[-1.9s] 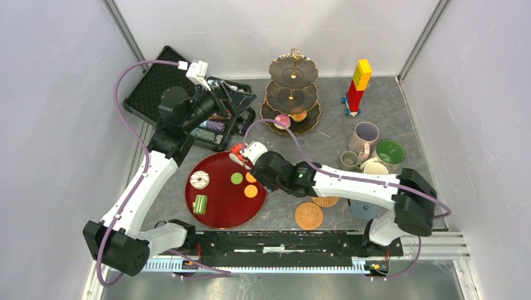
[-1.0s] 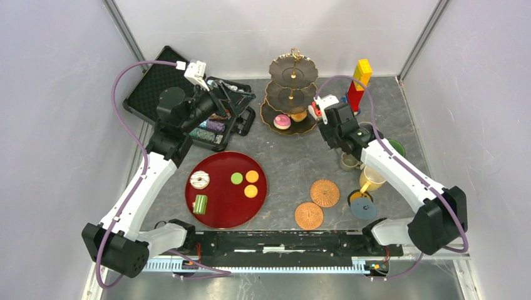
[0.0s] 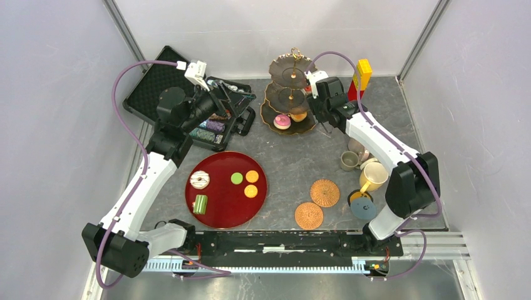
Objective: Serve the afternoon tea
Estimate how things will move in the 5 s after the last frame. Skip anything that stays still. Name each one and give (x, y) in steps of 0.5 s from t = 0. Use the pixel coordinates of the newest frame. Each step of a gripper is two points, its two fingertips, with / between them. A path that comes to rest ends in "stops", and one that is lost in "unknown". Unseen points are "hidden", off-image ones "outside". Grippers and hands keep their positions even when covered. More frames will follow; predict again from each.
white-tipped serving tongs: (318, 110) (315, 109) (313, 109) (314, 110) (317, 113) (316, 117) (315, 121) (271, 159) (235, 185) (222, 187) (222, 191)
robot's right gripper: (318, 114)/(327, 110) (314, 112)/(324, 108) (311, 112)/(323, 107) (314, 118)/(326, 113) (316, 121)/(328, 116) (319, 126)/(330, 122) (317, 134)/(326, 128) (275, 165)/(281, 156) (237, 192)/(244, 183) (225, 194)/(234, 182) (231, 205)/(240, 185)

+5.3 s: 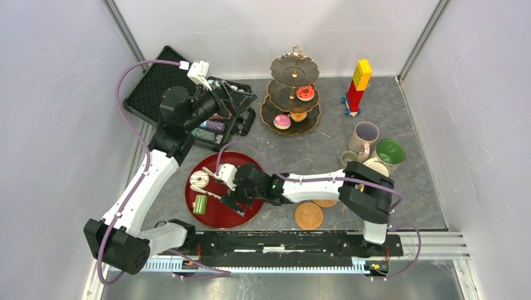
white striped donut: (199, 180) (199, 180) (197, 181) (200, 179) (214, 177) (217, 179) (216, 180) (214, 181) (217, 174) (252, 135) (268, 105)
white-tipped serving tongs: (220, 193) (218, 193) (217, 192) (219, 190) (232, 190) (235, 191) (231, 193) (229, 193) (234, 186) (268, 150) (280, 123)
robot's right gripper: (231, 208)/(239, 187) (227, 206)/(235, 188) (224, 201)/(229, 190) (228, 198)/(232, 189) (242, 199)/(247, 190) (245, 201)/(250, 192) (237, 205)/(246, 189) (235, 199)/(242, 188) (239, 195)/(244, 185) (269, 159)/(277, 152) (279, 127)/(289, 122)

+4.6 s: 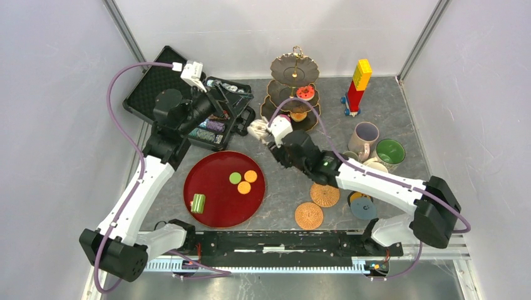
white striped donut: (258, 129) (269, 102) (275, 94) (276, 90) (276, 90) (280, 93) stops
white-tipped serving tongs: (274, 145) (280, 120) (283, 112) (284, 108) (284, 108) (283, 107) (286, 107) (272, 136) (242, 179) (225, 206) (224, 203)
robot's right gripper: (275, 154)/(283, 147) (280, 124)/(290, 119) (282, 118)/(292, 115) (282, 113)/(293, 110) (281, 112)/(294, 108) (281, 111)/(295, 107) (284, 114)/(297, 109) (281, 140)/(291, 130) (242, 194)/(247, 182) (232, 217)/(237, 204) (232, 209)/(238, 196)

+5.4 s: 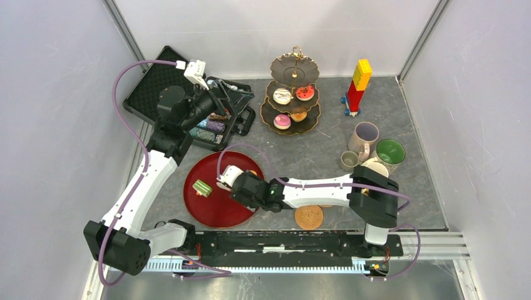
green striped roll cake: (202, 188) (202, 187) (202, 187) (207, 184) (233, 157) (287, 112) (301, 103) stops
white-tipped serving tongs: (237, 192) (233, 195) (228, 197) (231, 196) (258, 175) (304, 135) (317, 126) (316, 125) (311, 127) (306, 129) (268, 163)
robot's right gripper: (248, 199)/(255, 187) (235, 207)/(242, 194) (232, 208)/(238, 197) (235, 206)/(239, 199) (263, 185)/(268, 179) (312, 146)/(319, 143) (319, 134)/(326, 131) (315, 132)/(323, 129) (314, 131)/(325, 127) (305, 139)/(315, 132) (270, 172)/(276, 162)

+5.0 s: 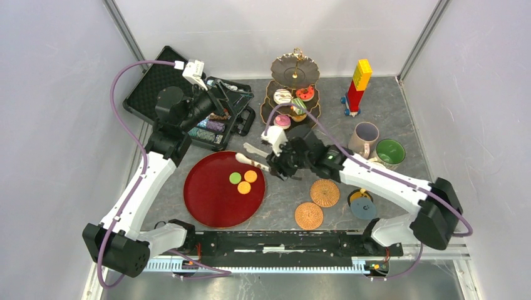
green macaron: (235, 178) (235, 178) (235, 178) (234, 176) (243, 151) (289, 93) (321, 55) (315, 50) (307, 55) (302, 64) (300, 68)
white-tipped serving tongs: (268, 163) (251, 184) (250, 183) (248, 182) (260, 163) (302, 114) (329, 79) (324, 76) (318, 78) (317, 80) (332, 77)
robot's right gripper: (270, 173)/(276, 162) (261, 192)/(266, 180) (260, 192)/(265, 180) (258, 191)/(262, 182) (260, 177)/(264, 168) (306, 126)/(316, 121) (336, 84)/(346, 81) (321, 81)/(330, 79) (314, 84)/(322, 83) (311, 87)/(323, 84) (320, 86)/(331, 84)

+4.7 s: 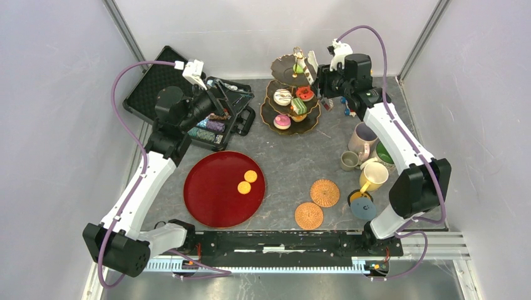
orange macaron: (244, 187) (244, 187) (244, 187) (244, 187) (244, 187) (243, 187) (241, 187) (241, 185) (238, 176) (252, 145) (271, 120)
white-tipped serving tongs: (317, 80) (345, 75) (298, 112) (281, 175) (266, 197) (263, 199) (261, 201) (260, 198) (257, 191) (270, 164) (288, 142)
robot's right gripper: (312, 87)/(323, 85) (338, 83)/(350, 82) (295, 124)/(304, 117) (280, 187)/(287, 179) (267, 205)/(275, 197) (266, 210)/(275, 201) (263, 210)/(271, 200) (264, 206)/(271, 198) (262, 200)/(268, 193) (270, 180)/(276, 173) (308, 130)/(318, 125)

